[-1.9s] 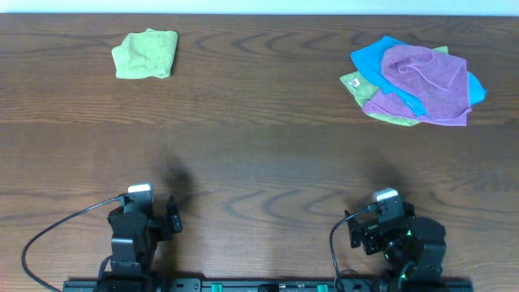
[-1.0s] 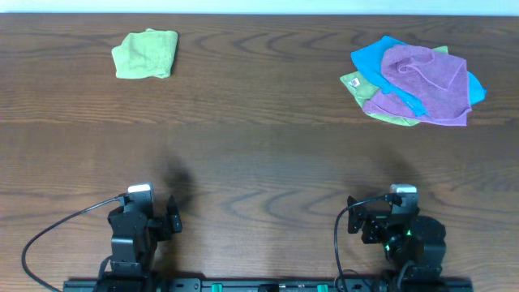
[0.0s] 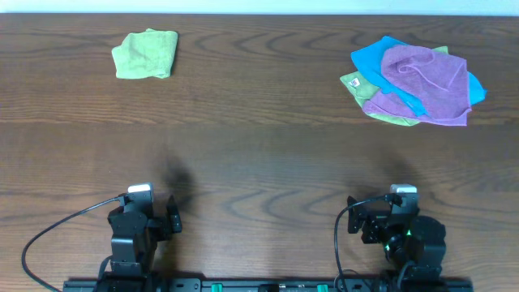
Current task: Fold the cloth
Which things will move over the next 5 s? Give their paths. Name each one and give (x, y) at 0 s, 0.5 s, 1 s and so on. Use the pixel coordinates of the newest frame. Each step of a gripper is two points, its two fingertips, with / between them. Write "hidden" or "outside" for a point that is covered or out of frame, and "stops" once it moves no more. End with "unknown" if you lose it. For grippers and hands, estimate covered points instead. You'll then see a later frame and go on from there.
robot's right gripper: (350, 199)/(387, 198) (350, 199)/(387, 198) (352, 197)/(388, 200) (354, 196)/(389, 202) (363, 152)/(401, 160) (393, 87)/(428, 107) (451, 71)/(478, 101) (436, 53)/(459, 78) (418, 54)/(440, 71) (419, 50)/(434, 60) (413, 52)/(426, 62)

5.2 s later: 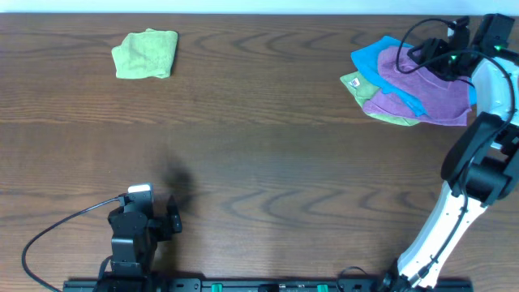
purple cloth: (427, 79) (427, 80) (421, 83) (404, 79) (356, 69) (308, 58) (272, 71) (270, 92) (276, 108) stops
robot's right gripper: (410, 52)/(423, 61) (419, 53)/(419, 53) (398, 58)/(398, 58) (337, 68)/(337, 68) (313, 65)/(313, 65) outside (292, 70)/(292, 70) (266, 126)/(282, 113) (252, 131)/(287, 109) (271, 137)/(306, 122) (267, 174)/(297, 157)

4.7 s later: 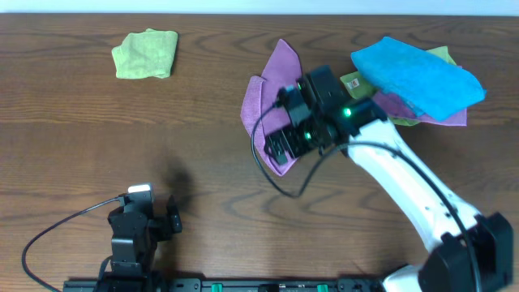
robot's left gripper: (132, 203)/(171, 199) (132, 203)/(171, 199) (132, 203)/(171, 199) (132, 203)/(171, 199) (148, 192)/(185, 191) (177, 179)/(208, 184) (156, 140)/(196, 141) (176, 86)/(216, 100) (201, 75)/(231, 95) (242, 70)/(267, 95) (245, 62)/(272, 85)
robot's right gripper: (265, 150)/(297, 134) (270, 177)/(300, 160) (268, 167)/(303, 185) (261, 140)/(298, 147) (270, 154)/(309, 155) (272, 152)/(311, 154) (293, 138)/(327, 158) (278, 134)/(303, 153) (285, 146)/(306, 164) (285, 146)/(307, 162) (291, 143)/(314, 158)

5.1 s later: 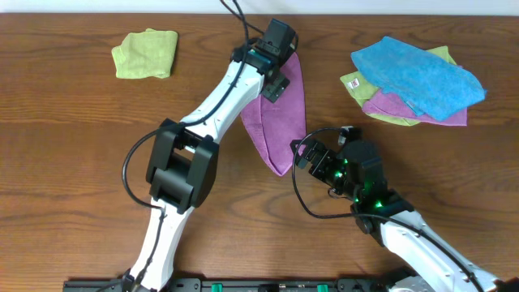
purple cloth: (276, 108) (276, 108) (276, 110) (262, 120) (248, 128) (246, 128) (244, 127) (244, 127) (245, 127) (246, 128) (241, 103)
robot's left gripper: (245, 65)/(272, 88) (247, 77)/(262, 89) (248, 90)/(249, 91) (205, 119)/(205, 119) (205, 143)/(217, 148) (197, 141)/(215, 148) (184, 150)/(204, 155) (190, 145)/(211, 150) (199, 142)/(207, 143) (200, 147)/(201, 148) (204, 111)/(204, 111)
robot's right gripper: (292, 143)/(315, 158) (292, 144)/(315, 158) (292, 145)/(315, 158) (291, 146)/(315, 159) (290, 147)/(314, 160) (282, 168)/(306, 186) (285, 186)/(295, 197) (283, 179)/(290, 187) (288, 180)/(289, 182) (281, 170)/(281, 170) (273, 128)/(273, 128)

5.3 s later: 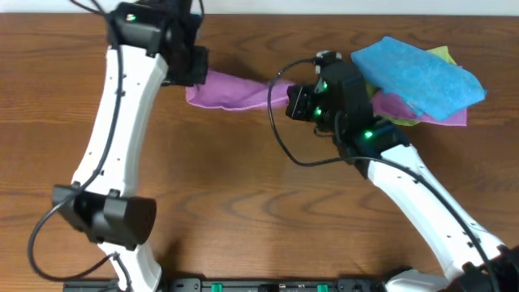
purple cloth: (238, 90) (241, 87) (242, 110) (245, 133) (244, 150) (236, 159) (236, 159) (236, 159) (236, 159) (241, 156) (250, 150)
robot's left gripper: (189, 77)/(190, 77) (185, 66)/(186, 66) (195, 79)/(196, 79) (205, 137)/(206, 137) (207, 157)/(226, 160) (204, 151)/(228, 154) (206, 146)/(228, 146) (187, 140)/(209, 138) (189, 146)/(210, 142) (192, 137)/(212, 134) (196, 113)/(216, 110)
robot's right gripper: (288, 89)/(288, 89) (299, 75)/(299, 75) (307, 78)/(307, 78) (287, 137)/(287, 137) (268, 150)/(305, 148) (266, 138)/(297, 137) (268, 140)/(268, 140) (271, 135)/(271, 135) (277, 134)/(277, 134) (280, 129)/(280, 129) (296, 122)/(296, 122)

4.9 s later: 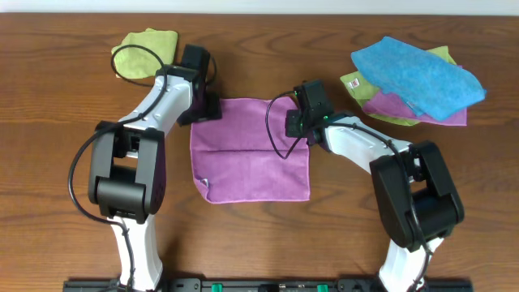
purple cloth: (250, 150) (254, 149) (257, 147) (260, 146) stops
robot's left gripper: (195, 119)/(215, 115) (196, 114)/(217, 111) (192, 105)/(221, 101) (198, 99)/(226, 95) (203, 106)/(230, 102) (208, 106)/(234, 97) (224, 96)/(236, 91) (202, 101)/(218, 95) (201, 101)/(211, 97) (205, 103)/(222, 99) (205, 102)/(223, 98)
robot's right gripper: (296, 122)/(296, 122) (304, 123)/(304, 123) (289, 118)/(313, 122) (281, 121)/(295, 122) (279, 122)/(292, 122) (278, 120)/(291, 120) (280, 120)/(290, 121) (281, 121)/(289, 122) (284, 122)/(288, 122) (276, 120)/(296, 119) (278, 103)/(303, 101)

